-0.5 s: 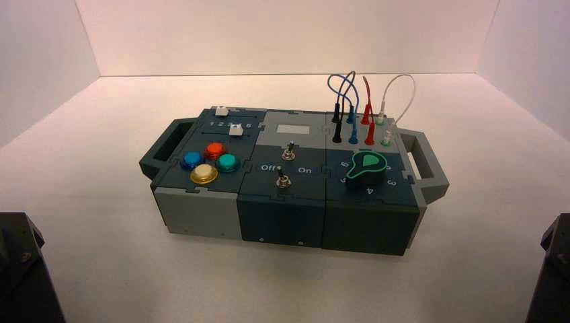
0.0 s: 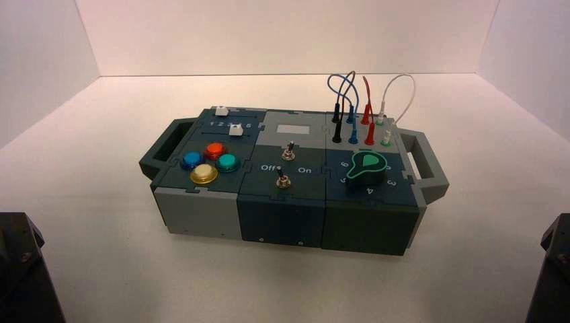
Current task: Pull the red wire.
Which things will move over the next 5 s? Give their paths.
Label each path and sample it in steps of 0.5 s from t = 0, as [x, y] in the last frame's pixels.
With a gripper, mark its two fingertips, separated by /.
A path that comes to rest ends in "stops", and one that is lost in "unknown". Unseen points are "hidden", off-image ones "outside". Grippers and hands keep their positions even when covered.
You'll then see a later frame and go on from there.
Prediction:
red wire with plugs: [369, 112] [369, 112] [369, 112] [369, 112] [369, 112] [368, 112] [367, 112] [368, 112] [368, 112] [371, 106] [377, 99]
robot's left gripper: outside outside outside [213, 51]/[213, 51] [223, 61]/[223, 61] [228, 59]/[228, 59] [228, 63]/[228, 63] [237, 60]/[237, 60] [239, 58]/[239, 58] [239, 57]/[239, 57] [242, 52]/[242, 52]
robot's right gripper: outside outside outside [378, 64]/[412, 71] [362, 111]/[401, 112] [366, 110]/[404, 110] [365, 111]/[403, 113] [360, 131]/[398, 131] [355, 129]/[385, 128] [368, 127]/[378, 127] [381, 111]/[391, 112]

